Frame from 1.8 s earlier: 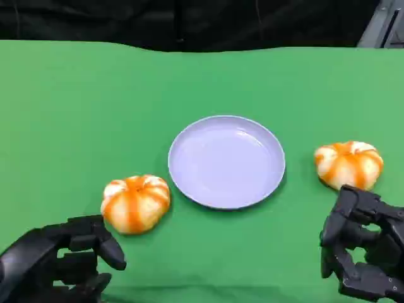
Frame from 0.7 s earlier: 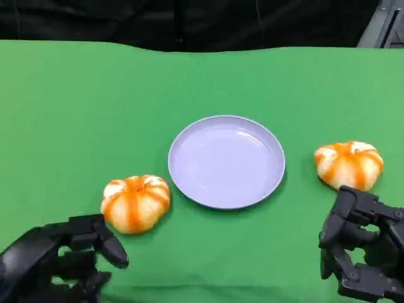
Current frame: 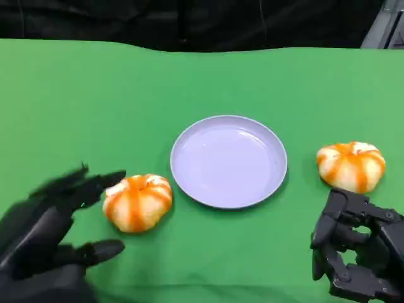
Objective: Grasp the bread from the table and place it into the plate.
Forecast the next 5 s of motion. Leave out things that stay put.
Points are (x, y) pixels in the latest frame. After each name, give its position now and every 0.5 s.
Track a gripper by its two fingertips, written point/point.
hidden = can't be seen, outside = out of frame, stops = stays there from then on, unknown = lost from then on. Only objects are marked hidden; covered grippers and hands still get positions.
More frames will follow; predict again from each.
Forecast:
left gripper: (122, 246)/(124, 174) (124, 241)/(130, 157) (131, 235)/(135, 156) (140, 236)/(143, 161) (147, 235)/(150, 164) (148, 233)/(149, 166) (149, 230)/(146, 171) (152, 228)/(148, 176) (155, 227)/(151, 180) (156, 221)/(154, 181) (157, 215)/(156, 181)

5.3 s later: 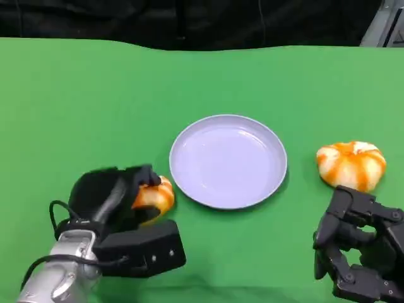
orange-striped bread bun: (140, 200) (133, 184) (156, 135) (182, 131) (208, 140) (227, 158) (229, 177) stops
left gripper: (158, 211)/(158, 182) (160, 190)/(155, 178) (181, 150)/(176, 142) (203, 148)/(203, 137) (225, 157)/(231, 142) (230, 166)/(249, 134) (216, 173)/(239, 113) (219, 164)/(231, 109) (160, 176)/(184, 173) (87, 245)/(91, 244) (88, 250)/(93, 249)
right gripper: (326, 247)/(316, 247) (327, 247)/(317, 246) (327, 247)/(318, 246) (324, 248)/(314, 247) (320, 249)/(310, 249) (318, 249)/(307, 249) (317, 249)/(307, 249) (317, 248)/(306, 248) (319, 243)/(308, 243) (329, 240)/(319, 238) (333, 238)/(324, 237)

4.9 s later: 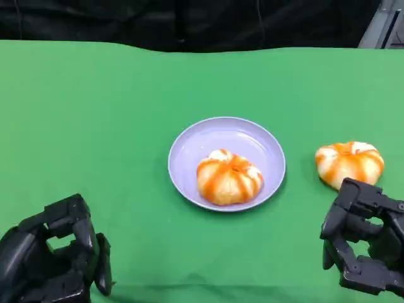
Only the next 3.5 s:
left gripper: (88, 251)/(93, 251) (85, 247)/(90, 245) (84, 245)/(88, 243) (83, 242)/(87, 241) (83, 242)/(87, 240) (86, 243)/(92, 242) (90, 243)/(96, 242) (90, 242)/(97, 241)

